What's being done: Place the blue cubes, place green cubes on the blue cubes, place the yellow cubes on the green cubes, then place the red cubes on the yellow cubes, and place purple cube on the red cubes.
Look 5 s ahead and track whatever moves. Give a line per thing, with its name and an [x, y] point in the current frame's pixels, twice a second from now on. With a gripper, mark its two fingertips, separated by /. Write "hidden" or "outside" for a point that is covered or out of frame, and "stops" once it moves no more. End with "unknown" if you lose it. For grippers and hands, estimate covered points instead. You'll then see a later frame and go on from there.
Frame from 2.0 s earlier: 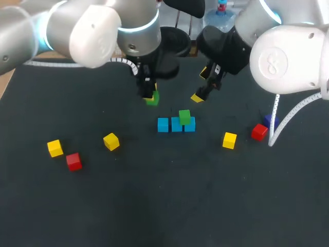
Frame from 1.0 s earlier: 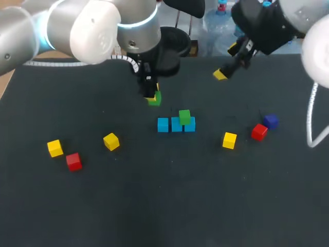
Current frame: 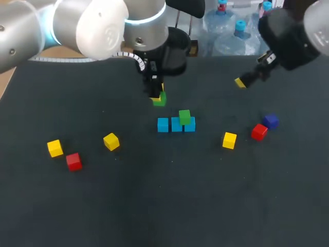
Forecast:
green cube: [160, 99] [160, 100] [164, 105] [167, 111] [168, 115] [168, 118] stops
robot's left gripper: [160, 91]/[158, 99] [161, 93]/[159, 100] [164, 97]/[163, 104] [166, 102]/[166, 110] [167, 107]/[167, 115] [168, 112]/[167, 119] stops
robot's right gripper: [240, 83]/[260, 64] [248, 93]/[269, 73] stops

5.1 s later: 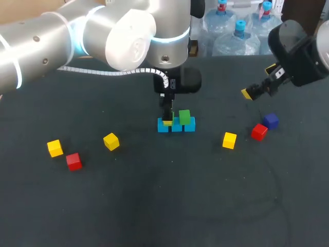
robot's left gripper: [169, 108]/[168, 122] [169, 104]/[168, 126] [169, 105]/[168, 127] [172, 103]/[171, 125] [169, 87]/[170, 110] [137, 77]/[143, 101] [125, 99]/[137, 125] [141, 105]/[148, 131] [155, 121]/[155, 130] [170, 131]/[170, 131] [170, 128]/[170, 128]

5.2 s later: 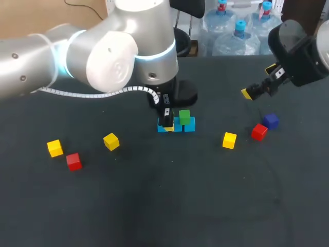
robot's left gripper: [170, 128]/[170, 128] [170, 127]/[170, 127] [170, 120]/[170, 120] [151, 112]/[151, 112] [143, 111]/[143, 111] [137, 109]/[137, 109] [131, 103]/[137, 117] [129, 98]/[139, 123] stops
robot's right gripper: [246, 94]/[269, 74] [246, 94]/[269, 74] [246, 94]/[269, 74] [246, 94]/[269, 74] [246, 94]/[269, 74] [246, 94]/[269, 74] [247, 94]/[269, 74] [247, 94]/[269, 74] [247, 94]/[269, 74] [246, 94]/[269, 74] [238, 105]/[258, 83]

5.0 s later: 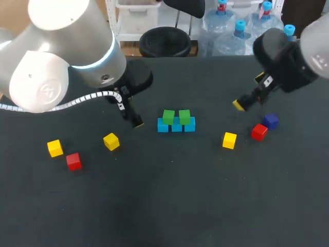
robot's right gripper: [238, 105]/[258, 83] [226, 126]/[239, 104] [226, 132]/[236, 112] [228, 141]/[234, 119] [232, 151]/[234, 128] [229, 155]/[231, 132] [231, 156]/[233, 132] [232, 156]/[233, 133] [230, 157]/[233, 134] [229, 149]/[231, 137] [229, 146]/[231, 138]

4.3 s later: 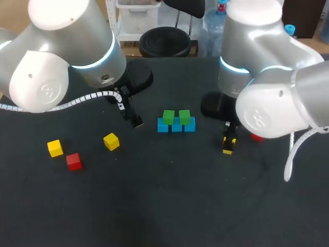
yellow cube: [229, 140] [230, 141] [229, 140] [229, 139] [229, 140] [229, 139] [230, 138] [231, 138] [232, 137] [233, 137] [231, 133]
robot's left gripper: [129, 98]/[139, 123] [129, 98]/[139, 123] [126, 82]/[134, 110] [60, 72]/[82, 99] [44, 79]/[75, 100] [76, 99]/[103, 121] [77, 110]/[104, 132] [77, 100]/[105, 120] [30, 64]/[67, 78] outside/[36, 86] [8, 71]/[47, 82]
robot's right gripper: [228, 152]/[232, 134] [229, 147]/[231, 139] [229, 145]/[231, 137] [230, 143]/[231, 134] [229, 144]/[231, 136] [229, 143]/[230, 134] [228, 144]/[229, 135] [228, 143]/[230, 135] [233, 142]/[234, 133] [232, 144]/[233, 135] [232, 137]/[234, 129]

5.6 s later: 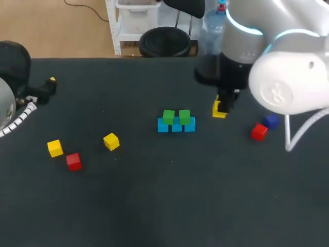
yellow cube: [220, 110] [201, 108] [185, 108] [178, 111] stops
robot's right gripper: [221, 114]/[220, 105] [199, 107]/[198, 98] [186, 113]/[183, 104] [179, 115]/[177, 107] [175, 116]/[173, 108] [176, 113]/[175, 106] [177, 114]/[176, 106] [177, 114]/[176, 107] [177, 115]/[176, 108] [177, 116]/[176, 107] [177, 118]/[176, 96]

